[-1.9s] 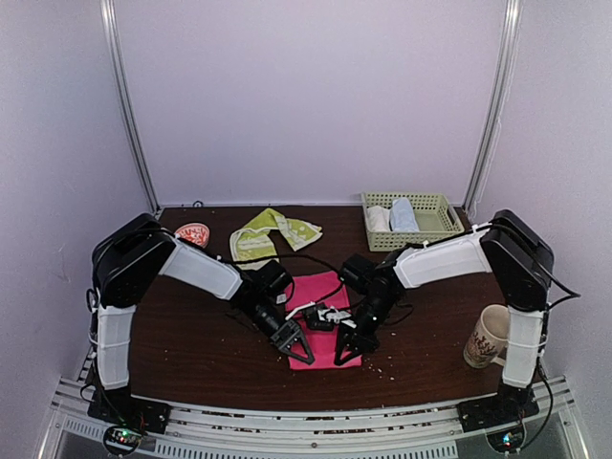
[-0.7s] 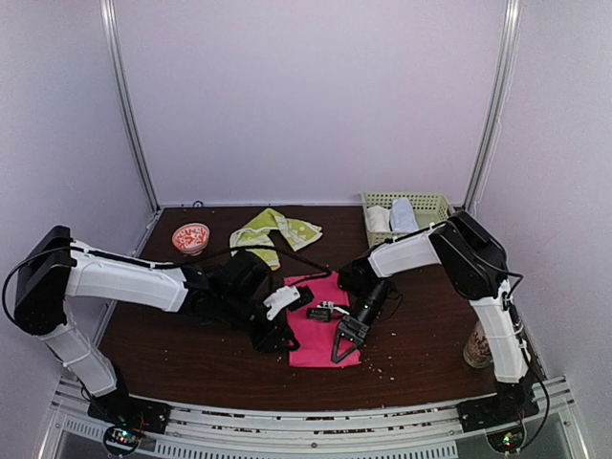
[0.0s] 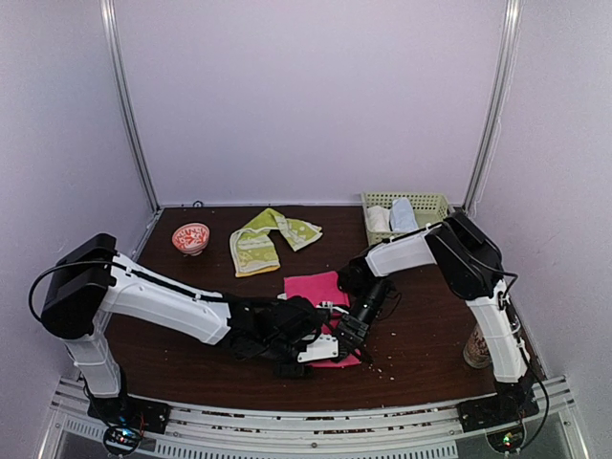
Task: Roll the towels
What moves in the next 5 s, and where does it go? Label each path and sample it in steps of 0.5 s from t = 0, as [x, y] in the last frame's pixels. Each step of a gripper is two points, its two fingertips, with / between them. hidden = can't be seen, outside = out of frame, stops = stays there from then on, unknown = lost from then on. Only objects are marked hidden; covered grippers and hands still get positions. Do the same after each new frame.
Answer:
robot's left gripper: [310, 347]/[310, 368] [310, 345]/[310, 366] [322, 352]/[321, 372] [319, 354]/[319, 374] [323, 354]/[323, 366] [324, 357]/[325, 360] [330, 351]/[330, 353] [328, 352]/[329, 352] [328, 352]/[329, 353] [323, 347]/[326, 349] [272, 267]/[283, 274]
robot's right gripper: [336, 363]/[336, 363] [337, 363]/[337, 363] [337, 363]/[337, 363] [337, 363]/[337, 363] [337, 363]/[337, 363] [358, 325]/[360, 321] [390, 285]/[389, 276] [368, 344]/[365, 329] [340, 358]/[337, 339] [335, 355]/[334, 352] [333, 357]/[333, 356]

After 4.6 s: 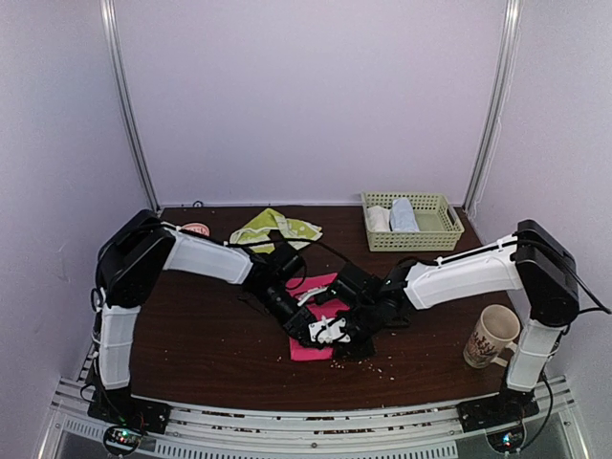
robot's left gripper: [318, 343]/[322, 346] [266, 263]/[279, 273] [273, 229]/[291, 247] [315, 324]/[316, 348] [317, 343]/[316, 362] [319, 347]/[319, 356] [321, 345]/[321, 348] [322, 345]/[323, 345] [321, 345]/[321, 345] [319, 344]/[320, 345] [293, 315]/[297, 317]
robot's right gripper: [333, 357]/[333, 354] [333, 356]/[333, 355] [333, 354]/[333, 354] [332, 354]/[333, 354] [333, 354]/[333, 354] [333, 349]/[336, 349] [363, 253]/[364, 247] [370, 324]/[363, 309] [338, 355]/[333, 337] [329, 350]/[325, 336] [317, 346]/[314, 339]

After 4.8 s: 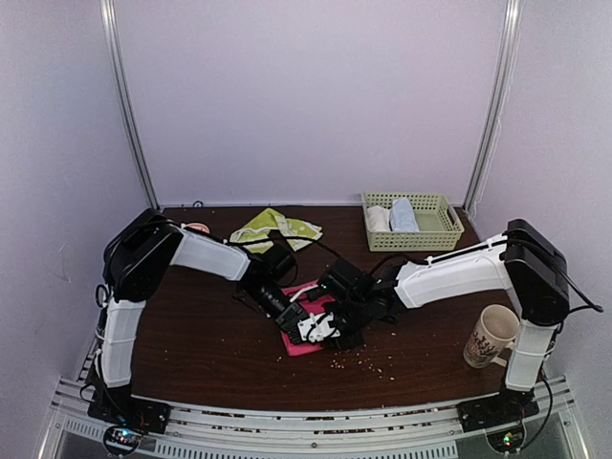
pink towel: [313, 318] [311, 325] [309, 332] [309, 330] [309, 329] [310, 329] [316, 331] [322, 334] [325, 336] [325, 331] [325, 331]
robot's left gripper: [314, 341]/[316, 342] [277, 277]/[283, 282] [280, 270]/[289, 292] [304, 348]/[305, 370] [301, 340]/[303, 362] [297, 342]/[298, 357] [305, 349]/[305, 354] [315, 354]/[315, 360] [320, 356]/[321, 361] [321, 350]/[321, 352] [320, 350]/[321, 349]
robot's right gripper: [323, 346]/[320, 336] [319, 358]/[317, 353] [313, 354]/[314, 352] [312, 351]/[313, 350] [312, 351]/[313, 350] [312, 350]/[313, 349] [321, 324]/[323, 318] [335, 315]/[338, 310] [333, 313]/[336, 307] [370, 214]/[377, 199] [356, 300]/[352, 274]

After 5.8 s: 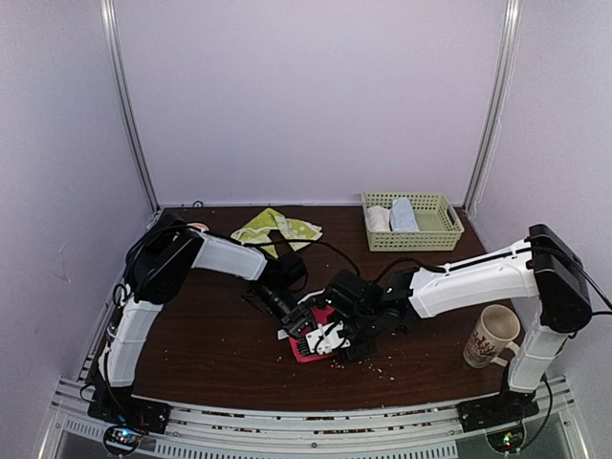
robot's left gripper: [320, 349]/[321, 349] [299, 307]/[305, 313] [276, 262]/[285, 282] [307, 319]/[309, 342] [311, 330]/[311, 341] [312, 337]/[313, 345] [318, 348]/[319, 354] [315, 345]/[316, 349] [313, 344]/[314, 345] [312, 345]/[313, 346] [293, 324]/[299, 332]
robot's right gripper: [339, 356]/[332, 332] [331, 349]/[329, 343] [327, 338]/[327, 337] [327, 339]/[327, 337] [327, 338]/[328, 336] [341, 317]/[344, 313] [334, 320]/[338, 316] [355, 241]/[360, 233] [355, 328]/[346, 302] [340, 351]/[332, 327] [328, 343]/[325, 333]

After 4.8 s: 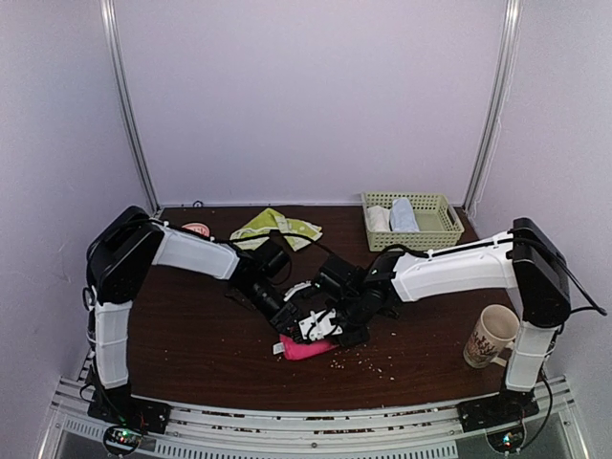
pink towel: [317, 338] [310, 335] [311, 334] [314, 333] [319, 331] [324, 321] [324, 325] [322, 327] [319, 327] [315, 326] [310, 322]
robot's left gripper: [306, 338]/[310, 341] [259, 286]/[272, 304] [293, 315]/[297, 343] [294, 325]/[295, 346] [304, 329]/[305, 341] [313, 323]/[315, 330] [312, 329]/[314, 333] [311, 330]/[313, 332] [308, 328]/[312, 332] [271, 297]/[286, 303] [240, 226]/[266, 237]
robot's right gripper: [333, 344]/[329, 333] [324, 340]/[322, 332] [322, 336]/[321, 331] [321, 337]/[321, 331] [338, 298]/[337, 287] [363, 258]/[359, 240] [347, 343]/[340, 318] [332, 341]/[325, 313] [324, 338]/[318, 315] [315, 334]/[309, 315] [314, 335]/[309, 317]

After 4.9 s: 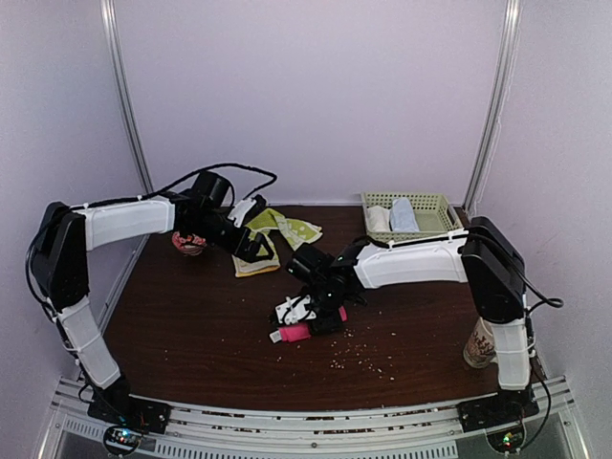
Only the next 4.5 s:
pink towel: [312, 323] [304, 315] [339, 274] [410, 192] [426, 208] [427, 214] [421, 215] [414, 215] stops
robot's left gripper: [249, 246]/[272, 256] [199, 191]/[231, 200] [180, 193]/[213, 199] [179, 192]/[213, 198] [182, 195]/[213, 201] [185, 200]/[216, 205] [188, 200]/[218, 206] [190, 202]/[219, 207] stops
robot's right gripper: [315, 337]/[309, 316] [306, 322]/[305, 312] [335, 285]/[339, 277] [401, 196]/[409, 195] [423, 206]/[431, 207] [425, 216]/[433, 217] [418, 223]/[426, 225] [408, 222]/[415, 225] stops

